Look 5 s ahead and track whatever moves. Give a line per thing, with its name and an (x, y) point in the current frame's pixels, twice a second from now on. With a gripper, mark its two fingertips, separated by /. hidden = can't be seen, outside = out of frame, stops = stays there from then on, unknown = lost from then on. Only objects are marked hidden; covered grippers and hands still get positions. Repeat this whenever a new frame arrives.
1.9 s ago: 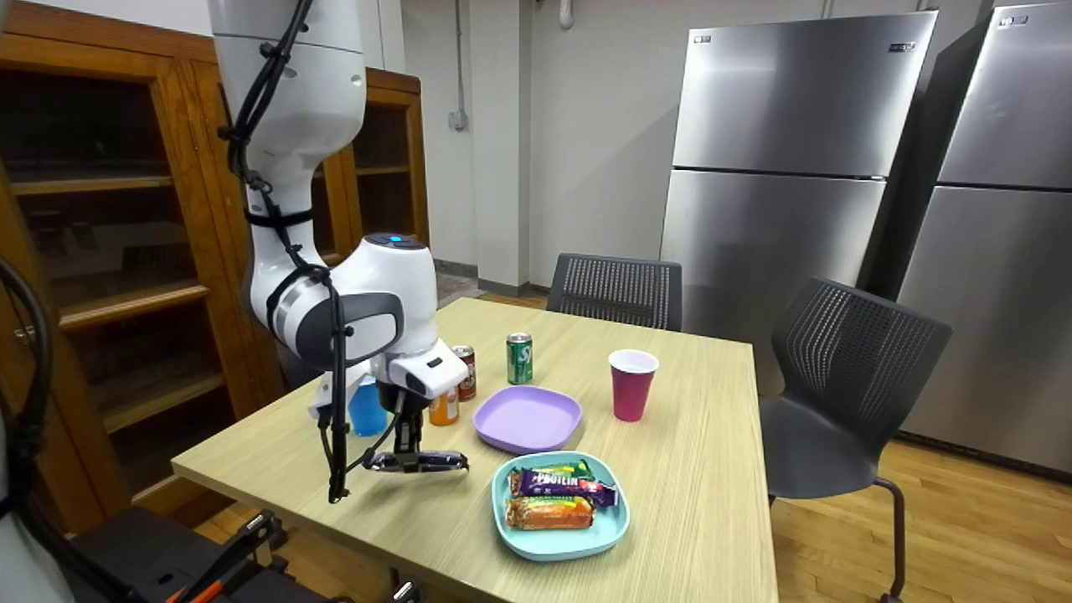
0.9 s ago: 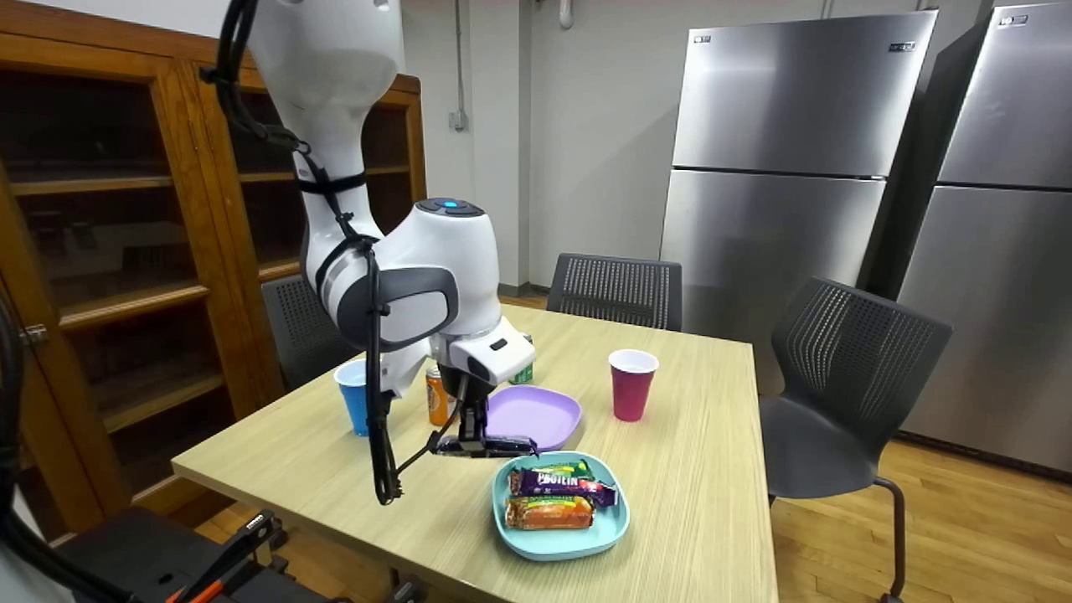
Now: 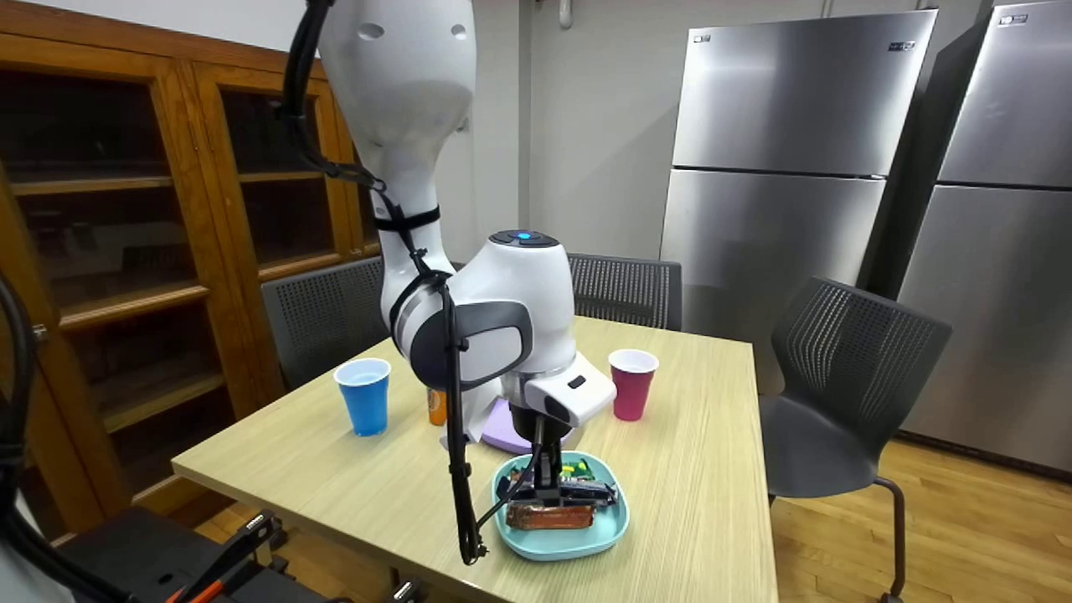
gripper: (552, 504)/(551, 492) (558, 509)/(556, 498) (559, 517)/(555, 490) (566, 510)/(556, 462) (569, 483)/(556, 437) (545, 449)/(527, 409) (512, 410)/(486, 377) (471, 384)/(439, 357) (444, 378)/(410, 354) (443, 384)/(408, 363) (453, 385)/(418, 368)

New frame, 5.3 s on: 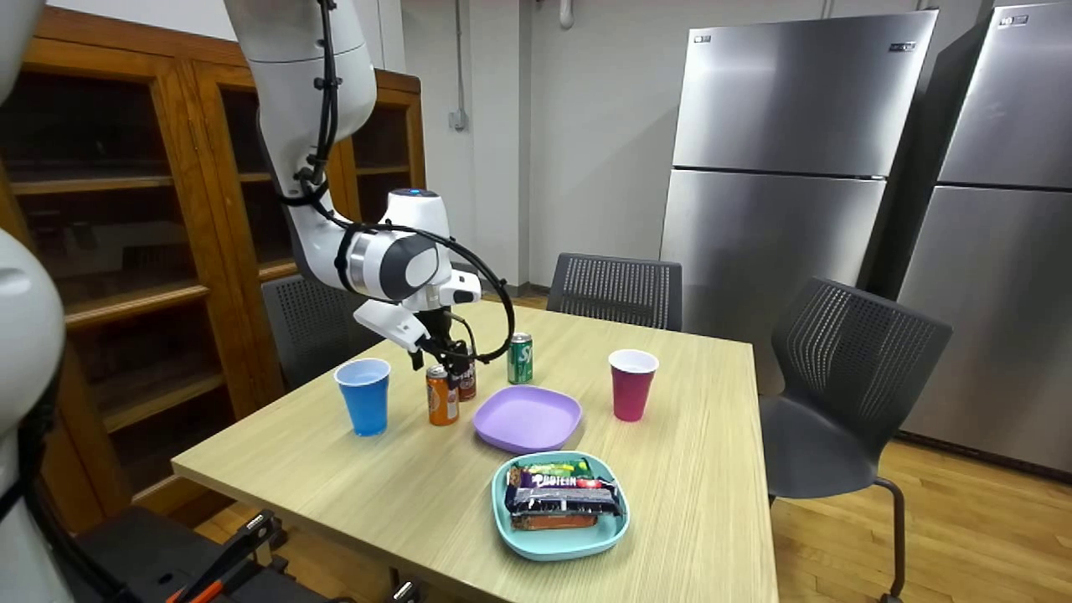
orange soda can: (442, 395) (446, 394) (453, 390) (482, 378) (517, 382) (535, 390) (537, 403) (533, 411) stops
gripper: (454, 385)/(419, 369) (456, 383)/(433, 374) (466, 380)/(442, 370) (496, 367)/(472, 356) (532, 374)/(509, 361) (550, 384)/(527, 371) (552, 398)/(530, 384) (552, 401)/(530, 387) (564, 385)/(532, 364) (558, 343)/(525, 323) (513, 331)/(481, 313)

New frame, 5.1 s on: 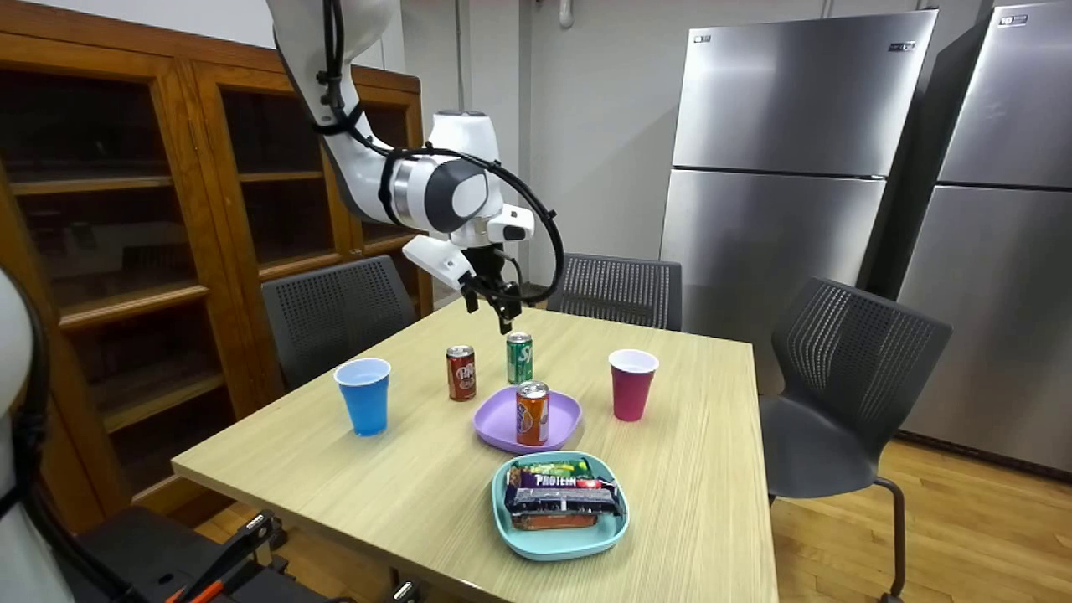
dark red soda can: (461, 373) (461, 373) (461, 373) (461, 373) (461, 373) (461, 373) (461, 373) (461, 373) (461, 368) (462, 352) (482, 350)
gripper: (507, 331)/(474, 313) (489, 332)/(455, 314) (489, 338)/(454, 322) (474, 337)/(438, 326) (477, 342)/(441, 334) (479, 353)/(445, 345) (480, 356)/(446, 349) (479, 360)/(445, 353) (474, 361)/(451, 357) (474, 338)/(450, 334) (495, 334)/(470, 330)

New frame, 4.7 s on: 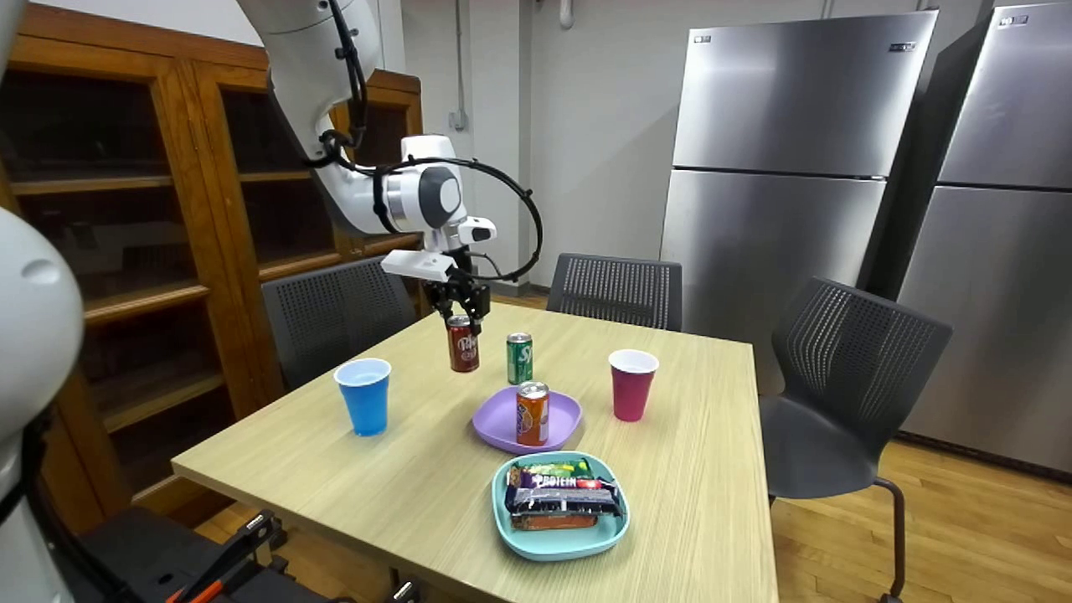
dark red soda can: (462, 345) (492, 353) (516, 361) (530, 373) (537, 383) (544, 390) stops
gripper: (477, 333)/(453, 329) (507, 339)/(482, 335) (534, 351)/(511, 345) (542, 364)/(520, 357) (550, 374)/(530, 366) (557, 381)/(539, 372) (560, 382)/(541, 372) (564, 357)/(538, 345) (548, 325)/(522, 313) (537, 320)/(511, 308) (538, 329)/(512, 317)

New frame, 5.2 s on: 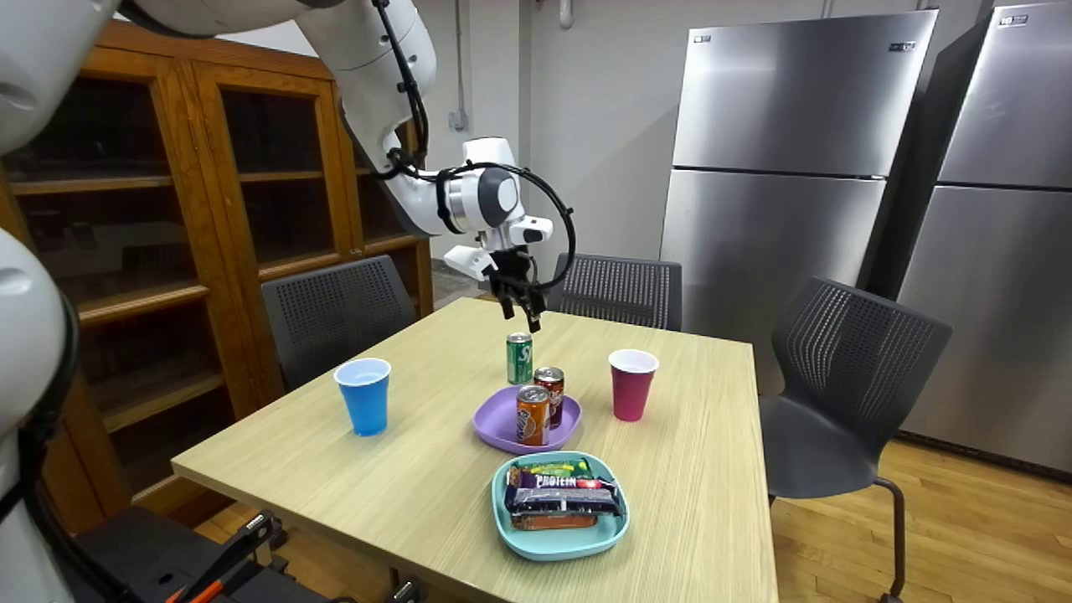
green soda can: (519, 358) (519, 358) (519, 358) (519, 358) (520, 358) (525, 351) (523, 348) (519, 346) (507, 368) (509, 384) (509, 392)
gripper: (536, 330)/(511, 319) (537, 332)/(511, 322) (535, 337)/(510, 328) (534, 343)/(509, 335) (531, 348)/(514, 343) (534, 342)/(518, 337) (536, 328)/(520, 323) (528, 335)/(512, 330) (519, 354)/(502, 348) (521, 370)/(505, 363) (518, 378)/(503, 371)

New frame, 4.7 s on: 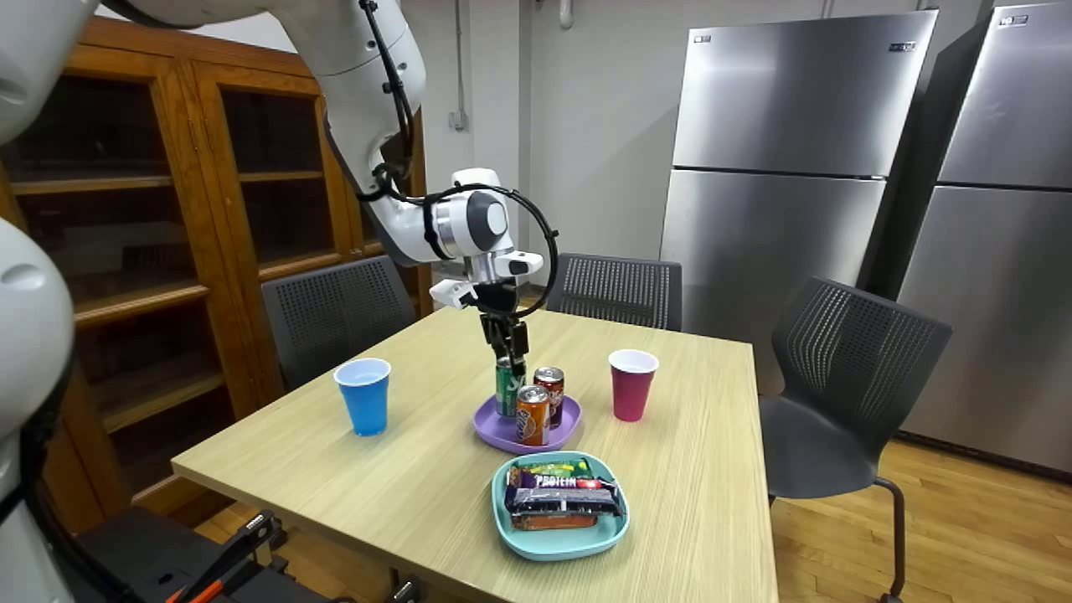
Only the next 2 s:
gripper: (520, 374)/(504, 367) (518, 379)/(504, 371) (528, 341)/(507, 332) (520, 293)/(495, 285) (520, 296)/(494, 288)

